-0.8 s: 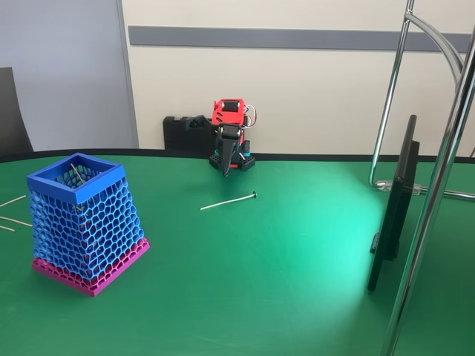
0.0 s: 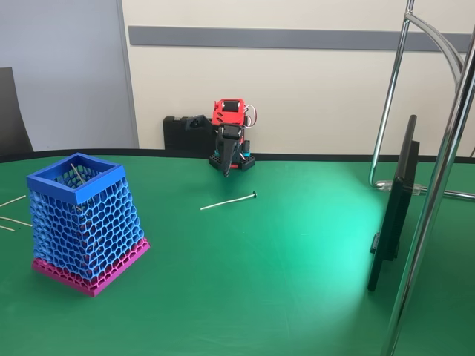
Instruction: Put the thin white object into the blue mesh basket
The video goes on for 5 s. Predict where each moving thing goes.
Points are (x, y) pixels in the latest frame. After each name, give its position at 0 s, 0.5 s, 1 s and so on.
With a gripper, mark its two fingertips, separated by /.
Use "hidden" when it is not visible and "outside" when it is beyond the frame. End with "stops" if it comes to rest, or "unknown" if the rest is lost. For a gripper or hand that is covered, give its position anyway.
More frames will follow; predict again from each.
black robot gripper: (226, 177)/(226, 174) (232, 176)/(231, 173) (237, 175)/(237, 172) (242, 178)/(240, 175) (245, 183)/(243, 181) (248, 188)/(245, 185) (250, 192)/(246, 189) (252, 196)/(247, 192) (253, 197)/(248, 193) (252, 196)/(248, 193) (252, 191)/(249, 188)

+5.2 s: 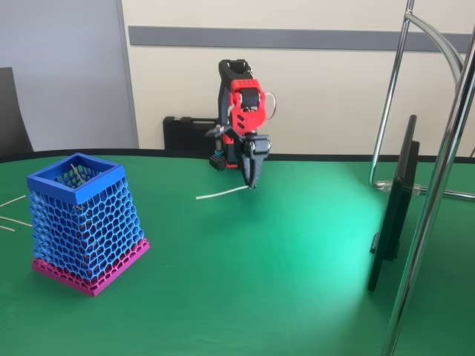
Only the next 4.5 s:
thin white stick with round head: (226, 192) (188, 148) (147, 145) (120, 157) (102, 173) (89, 190) (87, 201) stops
black robot gripper: (252, 188)/(249, 185) (221, 150)/(223, 148) (178, 142)/(183, 140) (139, 145)/(149, 146) (114, 131)/(138, 149) (146, 109)/(175, 132) (219, 109)/(225, 114) (241, 129)/(241, 126) (238, 157)/(238, 153) (235, 179)/(235, 175)

